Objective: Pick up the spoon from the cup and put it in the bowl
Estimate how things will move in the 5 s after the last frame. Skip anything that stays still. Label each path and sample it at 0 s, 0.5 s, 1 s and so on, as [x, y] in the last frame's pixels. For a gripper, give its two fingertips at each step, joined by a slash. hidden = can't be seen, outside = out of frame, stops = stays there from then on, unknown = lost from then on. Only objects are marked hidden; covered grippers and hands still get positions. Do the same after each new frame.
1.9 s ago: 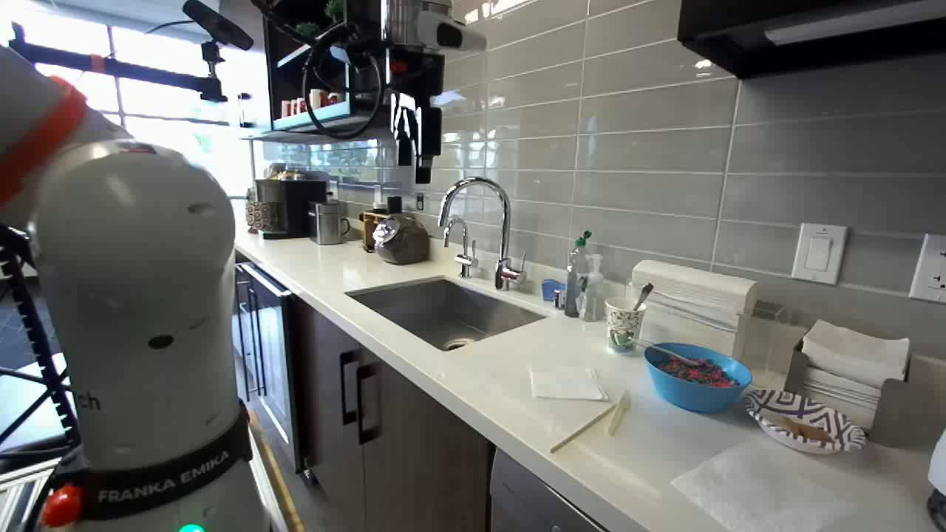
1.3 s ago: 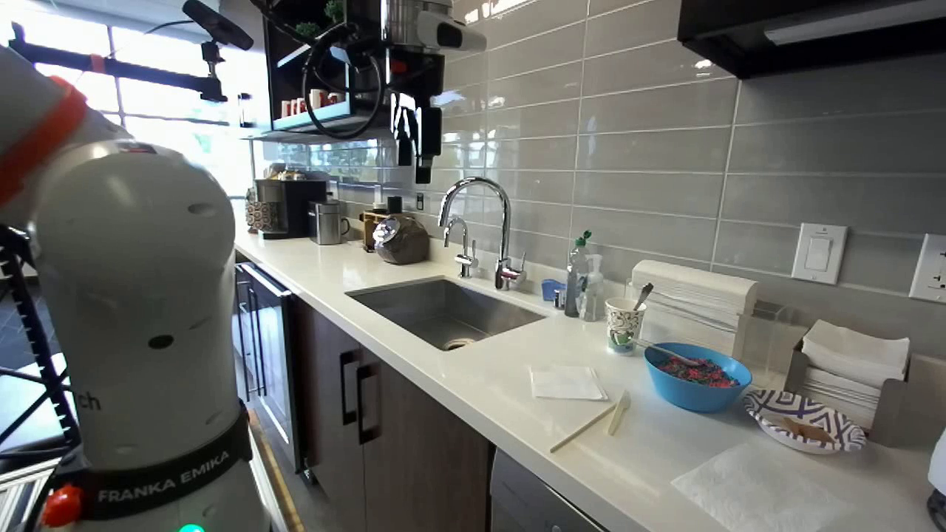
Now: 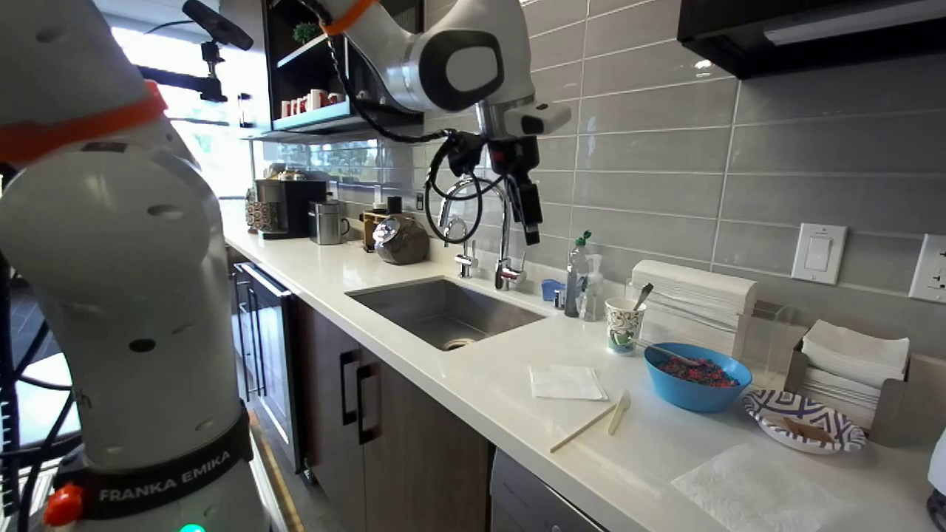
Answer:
gripper: [533, 243]/[521, 222] [579, 259]/[563, 238] [628, 269]/[608, 248] [632, 271]/[613, 250] [639, 276]/[620, 253] [648, 288]/[629, 266] [648, 292]/[636, 278] [649, 292]/[636, 278] [645, 288]/[634, 278] [640, 285]/[634, 279] [638, 282]/[638, 281]

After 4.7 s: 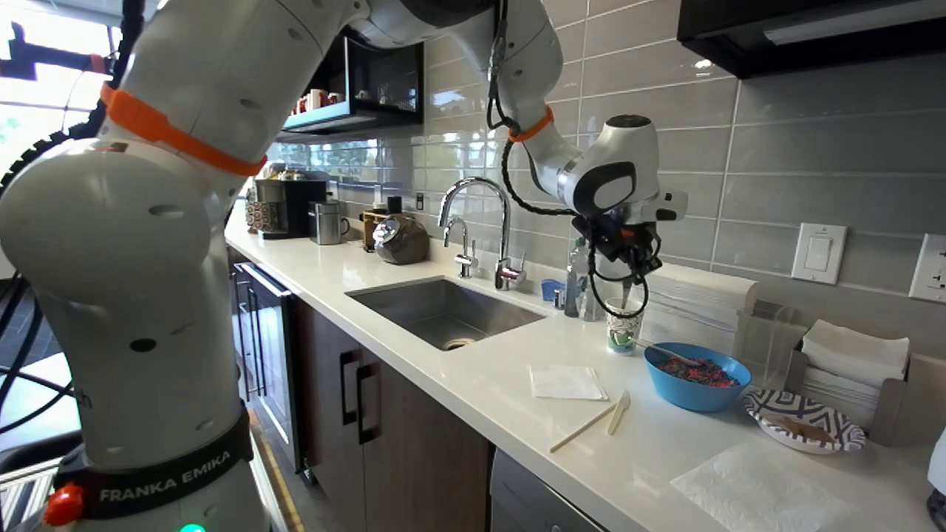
gripper: [639, 283]/[637, 281] [638, 282]/[638, 282] [656, 276]/[645, 266] [667, 279]/[649, 260] [648, 292]/[637, 273] [643, 301]/[638, 286] [638, 298]/[635, 285] [637, 293]/[635, 283] [639, 297]/[634, 284] [645, 296]/[640, 285] [643, 295]/[641, 291]

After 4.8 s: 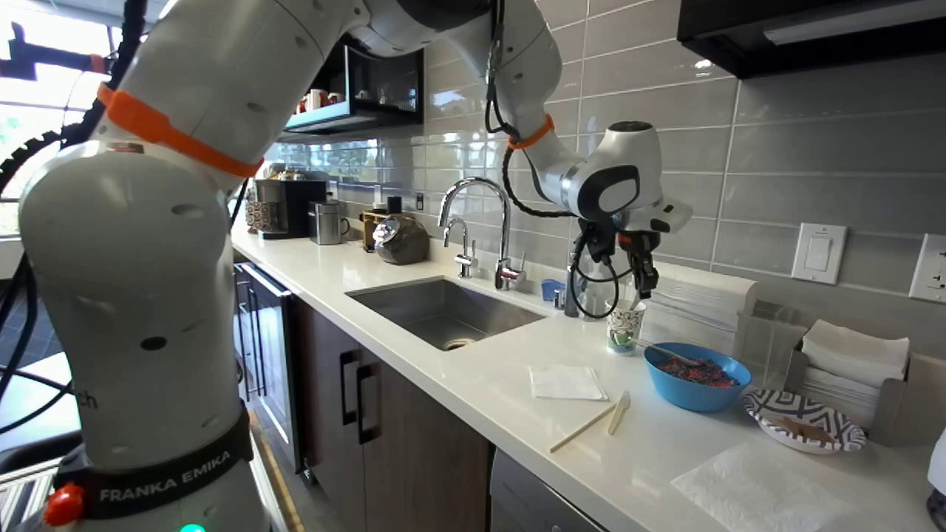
metal spoon: [630, 315] [631, 310] [632, 305] [633, 299] [637, 279] [637, 270] [639, 259] [640, 244] [668, 253] [674, 260] [680, 274]
gripper: [645, 297]/[640, 288] [641, 293]/[641, 291] [641, 288]/[640, 287] [646, 277]/[645, 276] [647, 259]/[647, 258] [643, 249]/[642, 248] [648, 237]/[647, 236] [653, 227]/[652, 226] [683, 231]/[682, 229] [700, 248]/[700, 245] [702, 261]/[702, 258]

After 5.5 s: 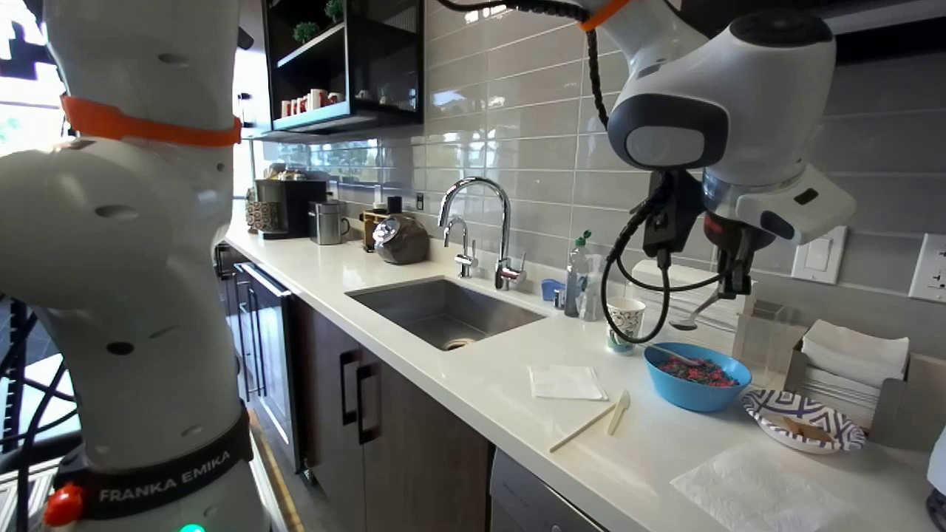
metal spoon: [702, 307] [708, 325] [713, 342] [713, 352] [712, 362] [710, 369] [706, 371] stops
gripper: [724, 298]/[724, 295] [738, 320]/[737, 318] [732, 330]/[732, 328] [728, 340]/[727, 338] [731, 350]/[730, 348] [725, 352]/[724, 349] [719, 353]/[719, 351] [717, 358]/[717, 356] [709, 388]/[710, 376] [701, 417]/[704, 378] [696, 398]/[696, 353]

